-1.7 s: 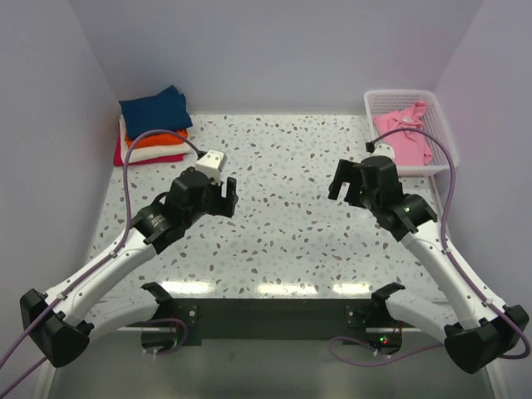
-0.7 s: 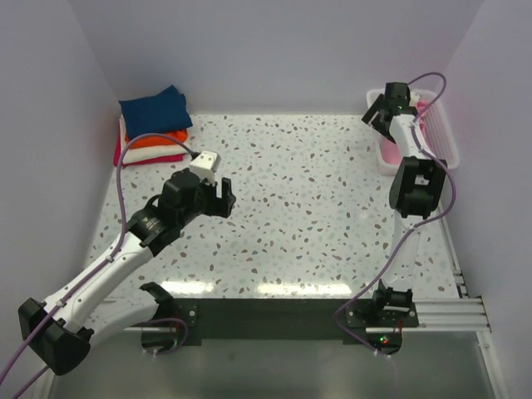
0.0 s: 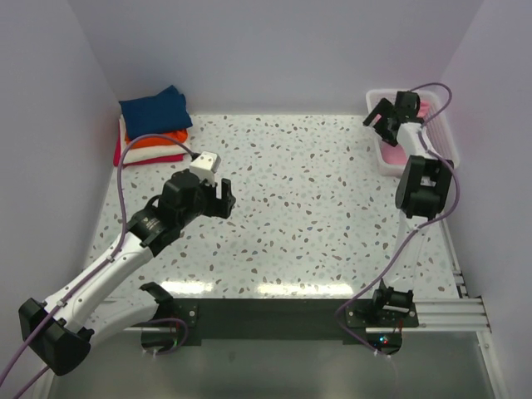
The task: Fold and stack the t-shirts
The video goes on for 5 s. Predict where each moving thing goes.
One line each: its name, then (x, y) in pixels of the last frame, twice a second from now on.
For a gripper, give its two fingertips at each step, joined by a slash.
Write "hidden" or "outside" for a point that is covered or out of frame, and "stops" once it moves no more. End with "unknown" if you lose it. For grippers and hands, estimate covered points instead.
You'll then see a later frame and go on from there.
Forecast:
pink t-shirt: (405, 136) (405, 136) (405, 136) (405, 136) (405, 136) (404, 136) (405, 124) (371, 110) (292, 195) (285, 217) (284, 225)
robot's left gripper: (211, 192)/(234, 199) (211, 192)/(234, 199) (212, 193)/(235, 199) (212, 193)/(235, 199) (214, 193)/(236, 200) (214, 193)/(237, 200) (215, 193)/(237, 200) (208, 190)/(231, 196) (201, 197)/(225, 198) (225, 248)/(244, 247) (243, 250)/(259, 251)
robot's right gripper: (366, 124)/(384, 138) (393, 102)/(413, 118) (393, 142)/(411, 155) (395, 141)/(412, 152) (393, 146)/(409, 156) (401, 149)/(401, 149) (421, 107)/(421, 107) (390, 40)/(391, 40) (319, 150)/(319, 150) (316, 211)/(335, 212) (302, 240)/(319, 238)

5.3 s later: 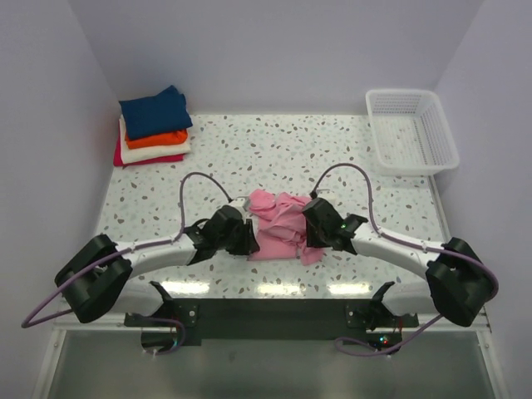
pink t-shirt: (284, 225) (269, 196) (266, 151) (269, 122) (273, 195) (273, 199) stops
robot's left gripper: (253, 247)/(259, 247) (215, 188)/(215, 188) (186, 112)/(186, 112) (168, 94)/(168, 94) (176, 203)/(191, 192) (167, 230)/(180, 218) (167, 229)/(175, 221) (169, 221)/(174, 216) (170, 221)/(174, 217) (173, 216)/(173, 216) (174, 209)/(174, 209)
robot's right gripper: (309, 240)/(317, 239) (328, 194)/(328, 194) (340, 101)/(340, 101) (353, 107)/(353, 107) (329, 223)/(350, 230) (331, 220)/(349, 226) (331, 219)/(349, 226) (331, 220)/(350, 226) (331, 222)/(350, 228) (331, 222)/(350, 228) (334, 224)/(355, 231)

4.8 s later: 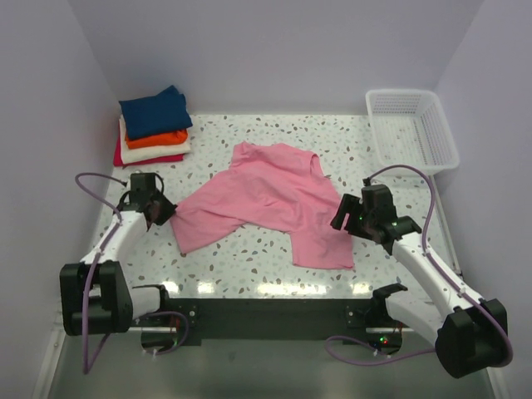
pink t-shirt: (273, 199) (273, 199) (274, 200) (296, 215) (316, 235) (318, 238) (318, 238) (318, 238) (318, 238) (317, 237) (315, 231)
robot's left gripper: (174, 212)/(174, 212) (177, 209)/(177, 209) (178, 207)/(178, 207) (154, 179)/(154, 179) (189, 232)/(192, 230) (225, 239)/(236, 235) (242, 223)/(255, 218) (244, 229)/(254, 226) (247, 229)/(256, 227) (251, 230)/(251, 230) (233, 226)/(233, 226)
robot's right gripper: (332, 223)/(352, 229) (335, 234)/(355, 242) (337, 229)/(337, 229) (374, 182)/(374, 182) (369, 209)/(369, 209) (357, 220)/(357, 220) (353, 221)/(353, 221) (352, 223)/(352, 223) (351, 223)/(351, 223) (351, 224)/(351, 224) (359, 224)/(360, 224)

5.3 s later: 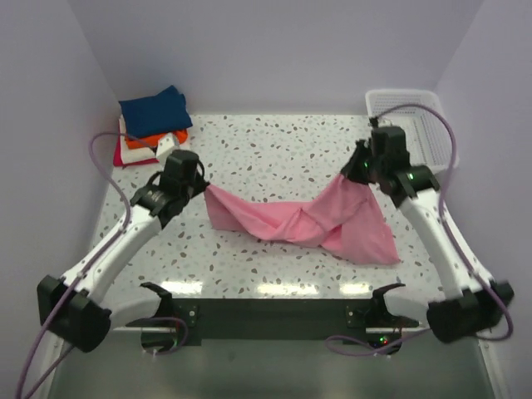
pink t-shirt: (312, 220) (291, 150) (278, 108) (274, 154) (274, 176) (274, 179) stops
robot's left gripper: (203, 180)/(203, 180) (181, 42)/(181, 42) (174, 90)/(174, 90) (183, 203)/(183, 203) (170, 208)/(170, 208) (163, 218)/(175, 209) (178, 220)/(189, 213) (178, 220)/(187, 214) (178, 221)/(186, 215) (181, 219)/(189, 212) (169, 225)/(178, 217)
robot's right gripper: (344, 171)/(344, 171) (347, 57)/(347, 57) (349, 105)/(349, 105) (343, 221)/(343, 221) (351, 225)/(351, 225) (350, 230)/(362, 237) (347, 230)/(360, 236) (345, 228)/(357, 235) (348, 249)/(362, 258) (349, 265)/(361, 274) (350, 251)/(350, 252)

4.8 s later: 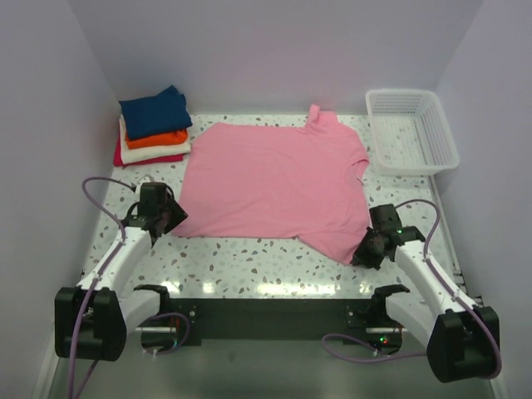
robot's left gripper: (176, 221)/(185, 214) (168, 237)/(176, 229) (171, 238)/(178, 232) (176, 233)/(176, 233) (172, 225)/(172, 225) (168, 223)/(168, 223) (170, 224)/(170, 224) (180, 210)/(180, 210) (182, 197)/(182, 197) (179, 195)/(179, 195) (174, 193)/(174, 193)
robot's right gripper: (352, 263)/(353, 263) (346, 241)/(347, 241) (347, 238)/(347, 239) (349, 237)/(350, 237) (356, 234)/(356, 234) (365, 239)/(365, 240) (364, 248)/(364, 248) (347, 220)/(348, 221) (348, 197)/(348, 197) (353, 194)/(353, 195) (355, 191)/(355, 191)

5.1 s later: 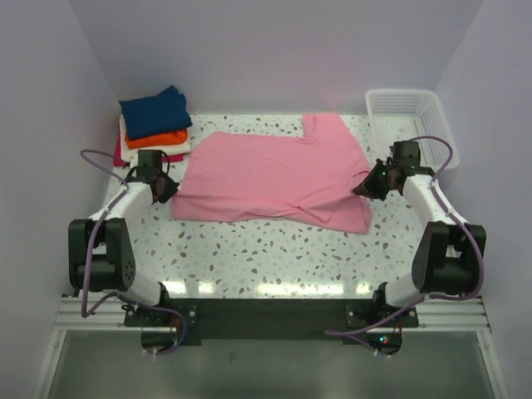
pink t-shirt: (276, 175) (276, 173) (277, 172) (277, 172) (277, 172) (277, 172) (277, 173) (278, 178) (279, 188) (278, 196) (278, 197)
robot's left gripper: (174, 192)/(174, 192) (177, 186)/(177, 186) (181, 184)/(181, 184) (171, 182)/(181, 172) (170, 214)/(179, 205) (173, 216)/(182, 207) (177, 211)/(177, 211) (171, 209)/(171, 209) (168, 231)/(168, 231) (164, 217)/(184, 200) (186, 187)/(212, 182)
robot's right gripper: (355, 191)/(355, 191) (359, 186)/(359, 186) (357, 180)/(357, 180) (354, 172)/(368, 183) (355, 210)/(367, 220) (355, 215)/(369, 226) (363, 219)/(364, 220) (374, 217)/(374, 217) (372, 240)/(374, 242) (360, 229)/(379, 246) (333, 225)/(346, 232)

